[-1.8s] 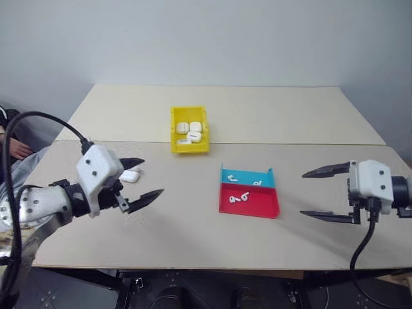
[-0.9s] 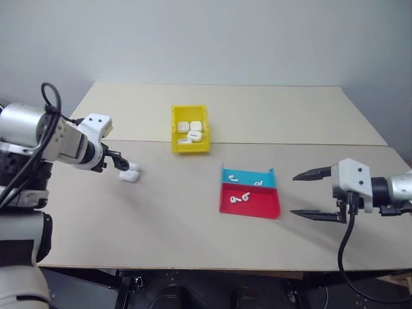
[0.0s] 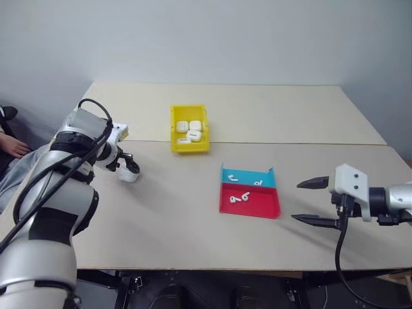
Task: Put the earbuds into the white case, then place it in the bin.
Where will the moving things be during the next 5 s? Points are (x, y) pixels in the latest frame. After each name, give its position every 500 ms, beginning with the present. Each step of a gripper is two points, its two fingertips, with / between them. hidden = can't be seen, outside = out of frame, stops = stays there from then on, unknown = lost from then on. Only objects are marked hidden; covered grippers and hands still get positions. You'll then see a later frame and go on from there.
white earbud charging case: (130, 172) (130, 172) (130, 172) (130, 172) (141, 151) (187, 158) (189, 205) (192, 214) stops
left gripper: (118, 165)/(138, 172) (120, 170)/(143, 176) (120, 171)/(142, 178) (122, 170)/(138, 179) (134, 149)/(149, 161) (182, 153)/(199, 171) (185, 194)/(200, 219) (188, 202)/(202, 227) (190, 206)/(203, 230) stops
right gripper: (296, 187)/(290, 216) (298, 187)/(291, 214) (299, 186)/(291, 214) (299, 187)/(291, 214) (296, 182)/(291, 211) (275, 179)/(279, 209) (246, 190)/(246, 209) (236, 193)/(236, 208) (232, 194)/(231, 207) stops

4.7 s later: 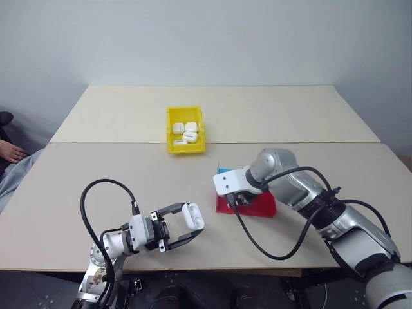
white earbud charging case: (193, 217) (192, 217) (193, 212) (198, 194) (217, 182) (223, 179) (222, 179) (213, 187) (193, 202) (185, 214) (187, 216)
white earbud: hidden hidden hidden (232, 162) (239, 147) (234, 151) (227, 161) (216, 173) (195, 193) (186, 207) (189, 208)
left gripper: (190, 205)/(204, 229) (190, 205)/(203, 228) (190, 202)/(204, 224) (192, 184)/(211, 208) (212, 171)/(229, 203) (217, 168)/(235, 201) (217, 168)/(234, 202) (209, 176)/(224, 207) (190, 192)/(202, 219) (181, 204)/(194, 229) (184, 206)/(197, 230)
right gripper: (230, 195)/(229, 207) (230, 196)/(229, 205) (230, 191)/(229, 196) (232, 158)/(230, 166) (236, 142)/(234, 154) (229, 145)/(228, 159) (223, 154)/(222, 168) (224, 154)/(223, 169) (235, 144)/(233, 160) (235, 153)/(235, 167) (225, 169)/(226, 179)

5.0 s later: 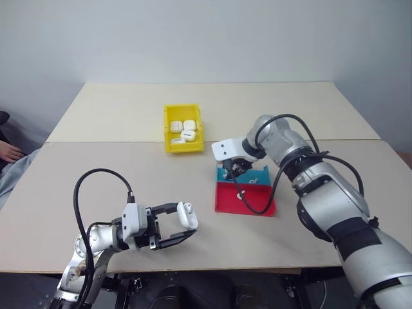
white earbud charging case: (187, 216) (190, 217) (189, 216) (189, 216) (190, 216) (191, 216) (193, 211) (210, 190) (231, 164) (232, 157) (233, 158)
white earbud: (189, 208) (191, 209) (191, 209) (191, 209) (191, 209) (192, 209) (194, 204) (211, 183) (233, 157) (235, 150) (236, 151)
white earbud: (232, 178) (232, 178) (232, 178) (231, 178) (226, 177) (226, 176) (228, 164) (245, 128) (268, 108) (267, 133) (248, 150)
left gripper: (184, 206)/(197, 230) (186, 207)/(199, 231) (186, 207)/(199, 230) (186, 207)/(199, 230) (187, 207)/(200, 230) (188, 207)/(201, 230) (190, 202)/(203, 225) (205, 183)/(220, 205) (226, 159)/(243, 183) (227, 153)/(245, 180) (228, 153)/(246, 180)
right gripper: (225, 169)/(226, 179) (224, 170)/(226, 180) (223, 171)/(225, 180) (223, 172)/(225, 179) (223, 174)/(224, 178) (224, 173)/(224, 178) (226, 160)/(226, 166) (243, 122)/(242, 128) (268, 98)/(264, 106) (268, 123)/(265, 131) (248, 139)/(246, 147)

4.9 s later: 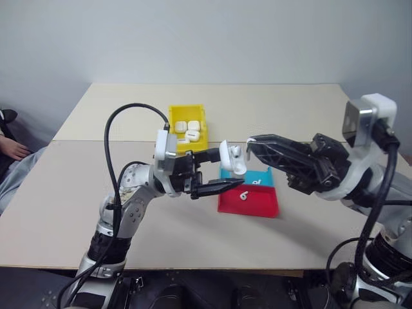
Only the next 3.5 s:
white earbud charging case: (232, 158) (235, 159) (234, 159) (236, 161) (248, 171) (252, 174) (243, 157) (207, 134)
white earbud: (236, 151) (236, 152) (236, 152) (239, 154) (251, 164) hidden hidden hidden
white earbud: (249, 148) (241, 157) (239, 163) (242, 167) (254, 176) (256, 180) hidden hidden
left gripper: (227, 153)/(245, 180) (229, 154)/(247, 181) (228, 154)/(247, 181) (231, 156)/(248, 183) (245, 161)/(256, 188) (248, 162)/(259, 189) (237, 148)/(251, 172) (201, 129)/(214, 139)
right gripper: (250, 138)/(247, 145) (243, 144)/(241, 151) (241, 148)/(236, 162) (239, 150)/(234, 166) (232, 148)/(232, 154) (224, 162)/(224, 165) (239, 143)/(239, 147) (250, 138)/(250, 141)

